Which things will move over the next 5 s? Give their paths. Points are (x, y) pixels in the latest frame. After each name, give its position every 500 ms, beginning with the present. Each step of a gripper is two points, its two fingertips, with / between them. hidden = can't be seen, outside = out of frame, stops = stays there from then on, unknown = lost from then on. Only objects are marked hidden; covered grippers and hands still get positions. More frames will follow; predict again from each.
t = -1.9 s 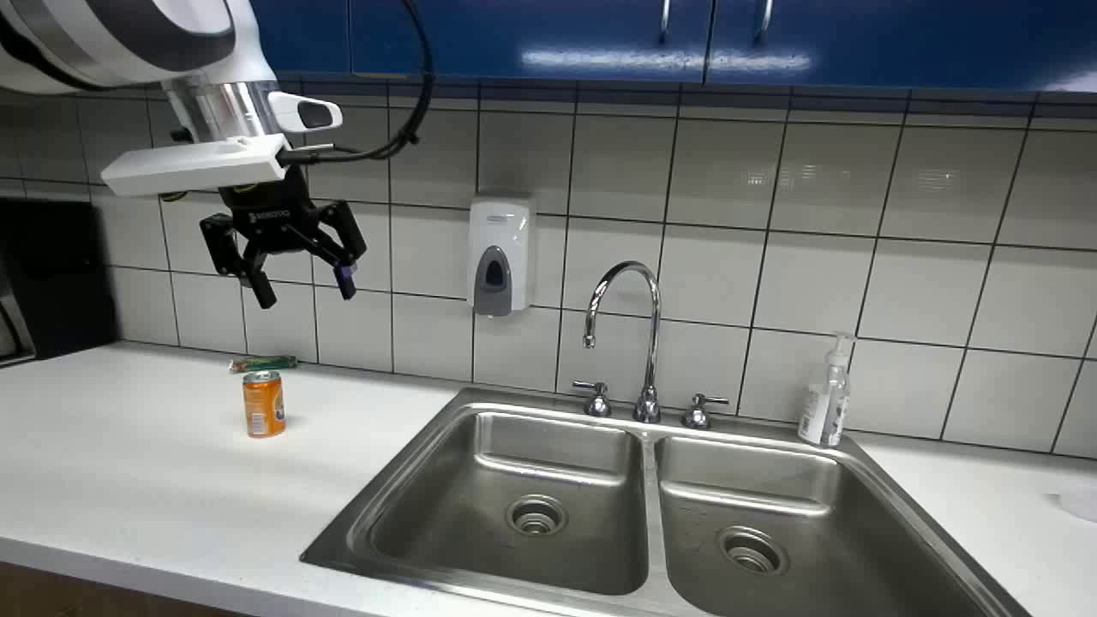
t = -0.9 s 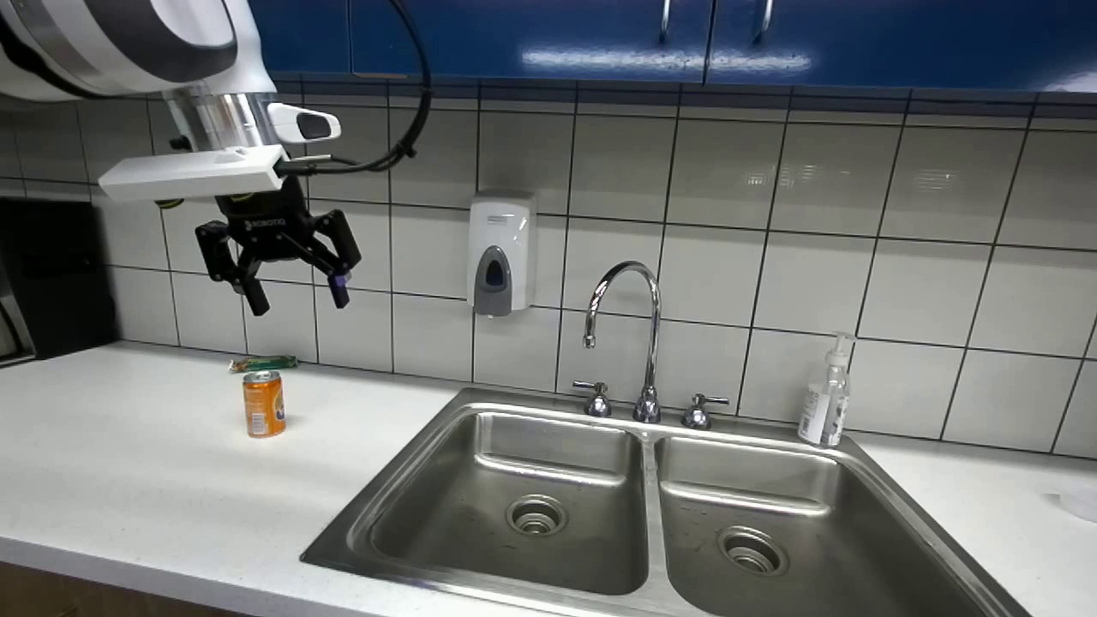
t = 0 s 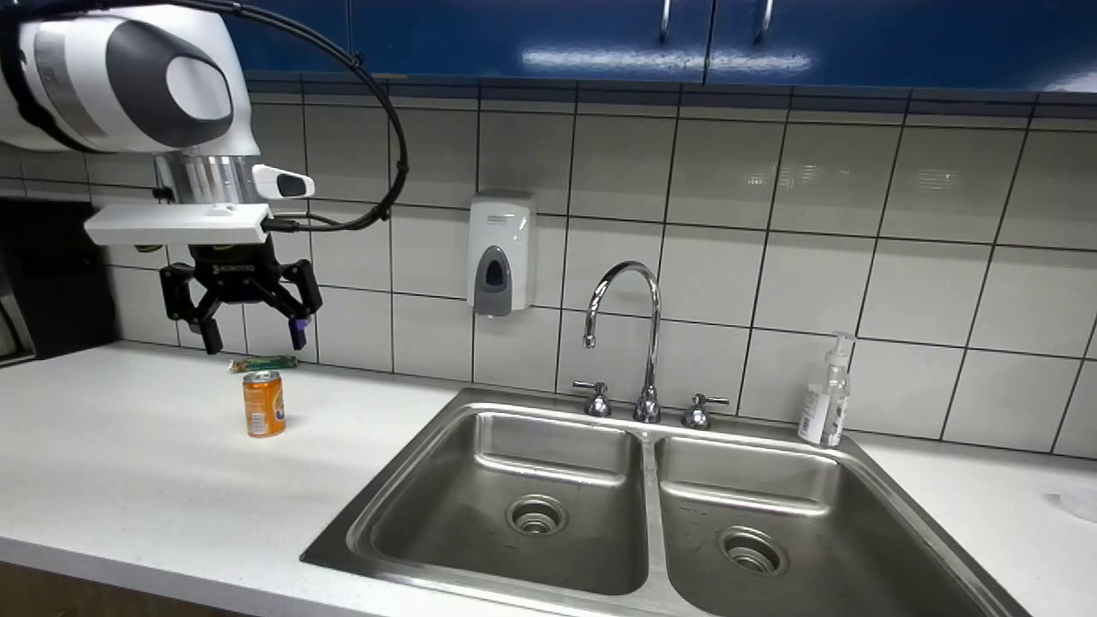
gripper: (299, 346)/(219, 352) (287, 345)/(208, 354) (289, 350)/(213, 360) (282, 350)/(207, 359) (274, 351)/(198, 360) (269, 363)/(192, 373) (268, 381)/(191, 391) (287, 371)/(219, 384) (292, 383)/(228, 395) stops

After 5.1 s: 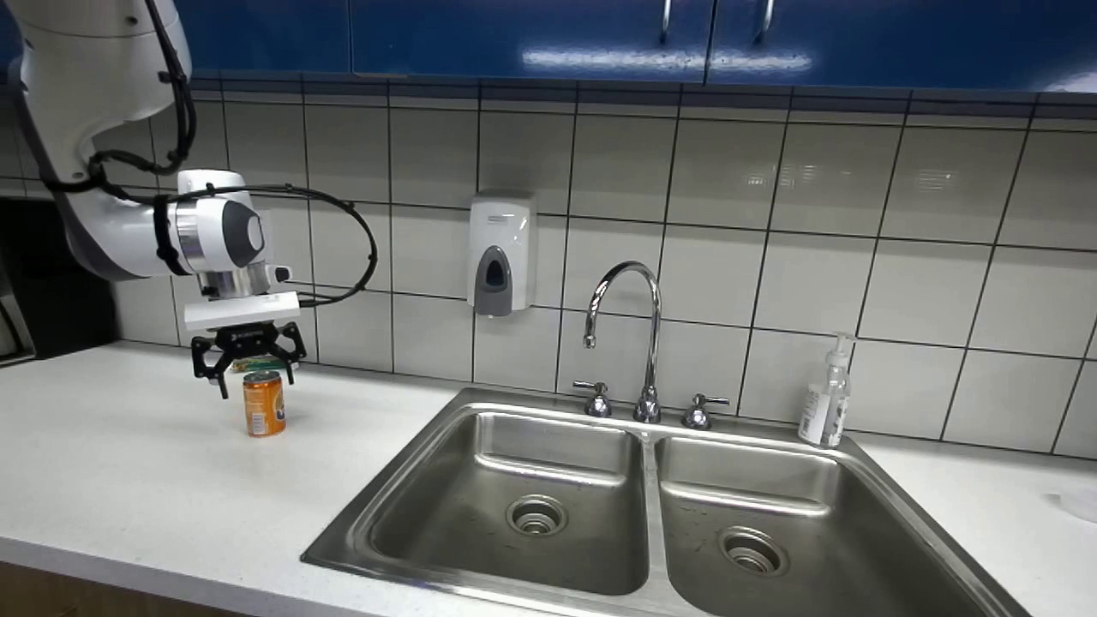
orange soda can: (264, 405) (264, 405) (271, 403) (271, 400) (271, 391) (276, 371) (299, 364) (356, 365) (406, 370) (437, 384) (445, 411)
gripper: (288, 383)/(228, 398) (297, 386)/(240, 402) (290, 400)/(253, 410) (290, 399)/(255, 409) (291, 389)/(255, 399) (294, 370)/(258, 380) (315, 363)/(279, 371) (373, 366)/(339, 371) (422, 371)/(389, 375) (454, 384)/(420, 386) (460, 412)/(425, 414)

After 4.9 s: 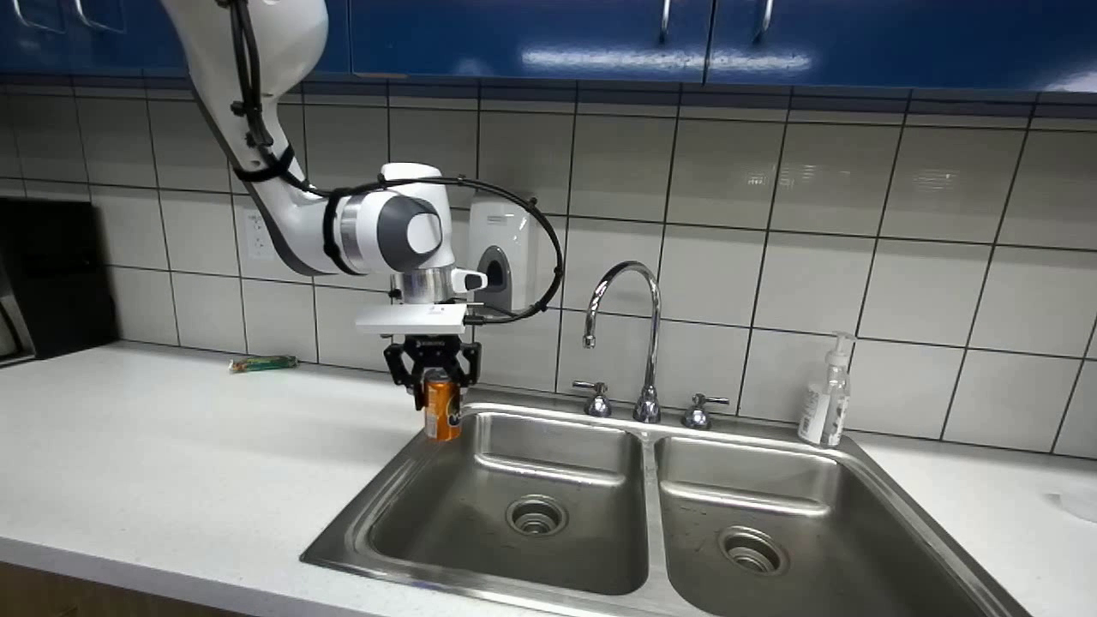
orange soda can: (442, 406) (461, 443) (479, 480) (490, 504) (498, 510) (508, 509) (519, 508) (532, 506) (542, 504) stops
gripper: (457, 408)/(422, 410) (490, 438)/(454, 438) (503, 485)/(465, 482) (504, 505)/(468, 500) (514, 516)/(479, 511) (527, 517)/(495, 512) (534, 513)/(503, 508) (542, 525)/(496, 518) (544, 532)/(495, 524) (528, 530)/(479, 524) (506, 501)/(458, 496)

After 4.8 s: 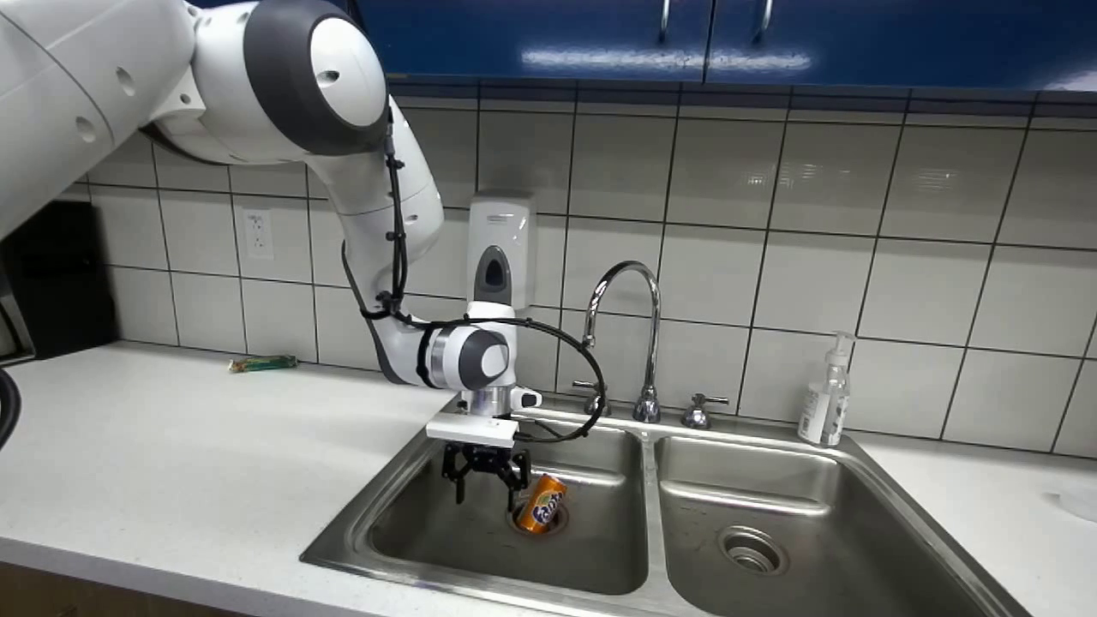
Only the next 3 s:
gripper: (511, 512)/(462, 506) (505, 487)/(456, 482) (498, 447)/(448, 443) (477, 412)/(427, 411) (433, 391)/(379, 397) (370, 388)/(310, 398) (352, 395)/(289, 406)

